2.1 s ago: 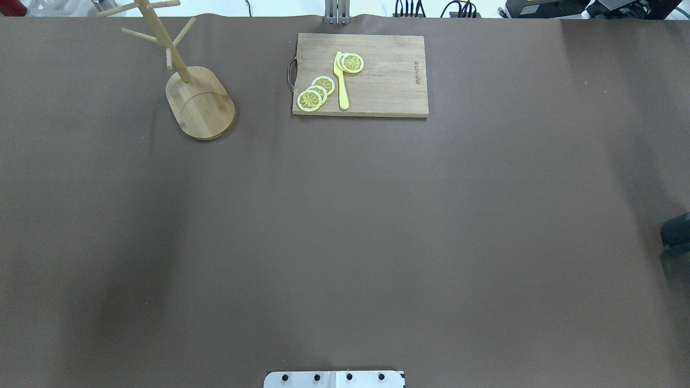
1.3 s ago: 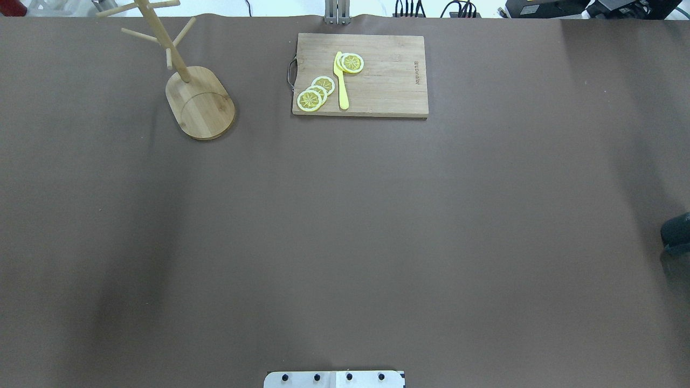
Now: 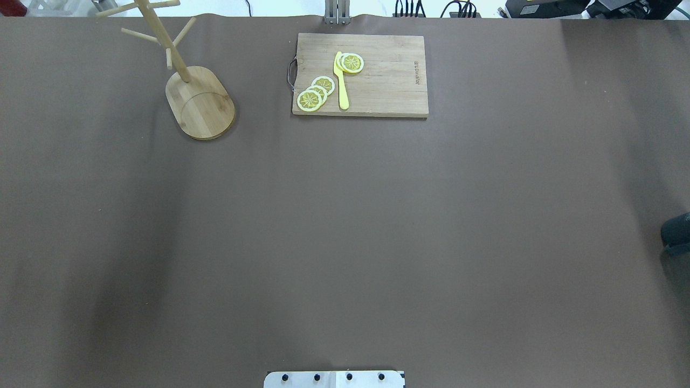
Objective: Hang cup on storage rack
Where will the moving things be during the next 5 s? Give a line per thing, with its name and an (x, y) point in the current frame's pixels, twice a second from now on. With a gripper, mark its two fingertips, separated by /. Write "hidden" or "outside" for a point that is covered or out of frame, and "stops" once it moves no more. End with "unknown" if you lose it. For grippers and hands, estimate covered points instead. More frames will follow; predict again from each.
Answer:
blue mug: (678, 233) (678, 233) (678, 233) (678, 233) (678, 233) (678, 233) (677, 229) (667, 208) (632, 177) (546, 157) (422, 176)
robot's right gripper: outside outside outside outside outside outside outside outside (667, 162)/(669, 161) (566, 137)/(568, 136) (442, 159)/(444, 157)

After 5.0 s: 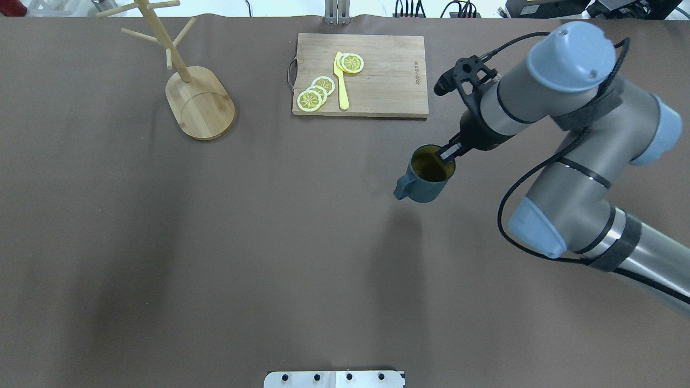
blue mug: (426, 175) (362, 196) (333, 203) (325, 206) stops
robot's left gripper: outside outside outside outside outside (10, 120)/(34, 128) (107, 112)/(127, 131) (213, 156)/(232, 181) (268, 192)/(288, 221) (282, 211)/(303, 242) (292, 214)/(313, 245)
robot's right gripper: (446, 157)/(448, 156) (380, 184)/(382, 182) (348, 192)/(350, 190) (335, 193)/(343, 188) (346, 172)/(376, 155) (453, 129)/(487, 118) (561, 123)/(594, 117) (627, 146)/(660, 138) (651, 155)/(684, 147) (654, 155)/(688, 147) (657, 155)/outside

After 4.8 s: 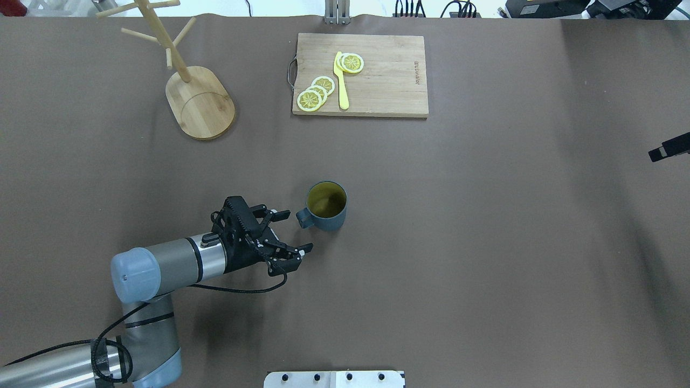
blue mug: (325, 206) (325, 205) (328, 204) (330, 203) (330, 180) (311, 135) (280, 92) (249, 55) (237, 32) (226, 23) (211, 12)
robot's left gripper: (290, 215)/(311, 245) (297, 210)/(318, 239) (305, 215)/(316, 229) (311, 218)/(317, 224) (314, 199)/(320, 205) (297, 157)/(303, 160) (267, 110)/(271, 109) (238, 75)/(241, 69) (224, 44)/(225, 35) (215, 35)/(214, 24) (196, 17)/(192, 5)
robot's right gripper: (656, 155)/(689, 147) (658, 155)/outside (659, 155)/outside (659, 155)/outside (664, 155)/outside (667, 154)/outside (671, 152)/outside (674, 151)/outside (675, 149)/outside stops

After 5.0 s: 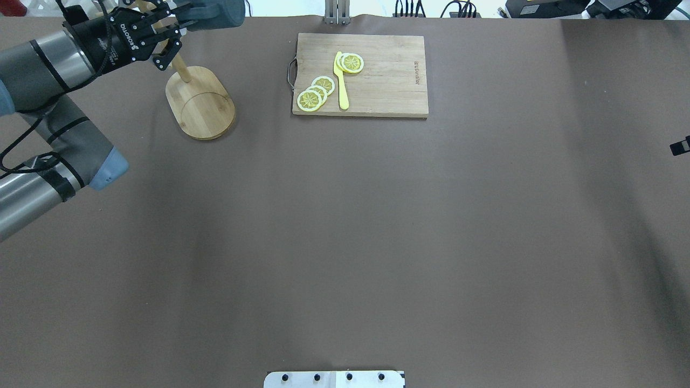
blue mug: (211, 12) (199, 9) (196, 10) (189, 12) (181, 15) stops
robot's left gripper: (197, 18)/(193, 6) (187, 7)/outside (183, 9)/outside (173, 14)/(166, 3) (168, 16)/(162, 6) (165, 21)/(158, 10) (162, 27)/(152, 12) (160, 42)/(135, 6) (134, 67)/(106, 25) (99, 77)/(77, 43) (40, 82)/(41, 73)

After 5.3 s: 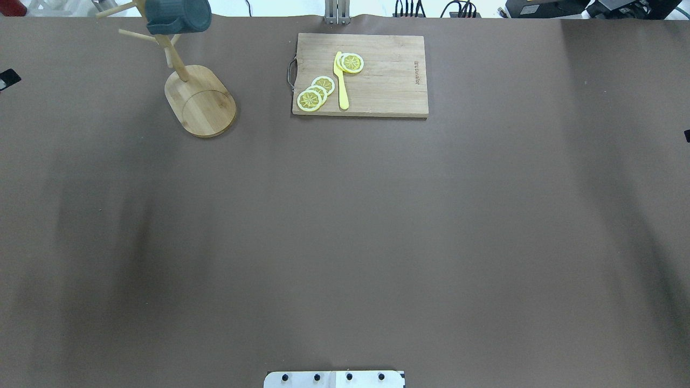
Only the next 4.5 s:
robot's left gripper: (0, 75)/(16, 74) outside outside outside outside outside outside outside stops

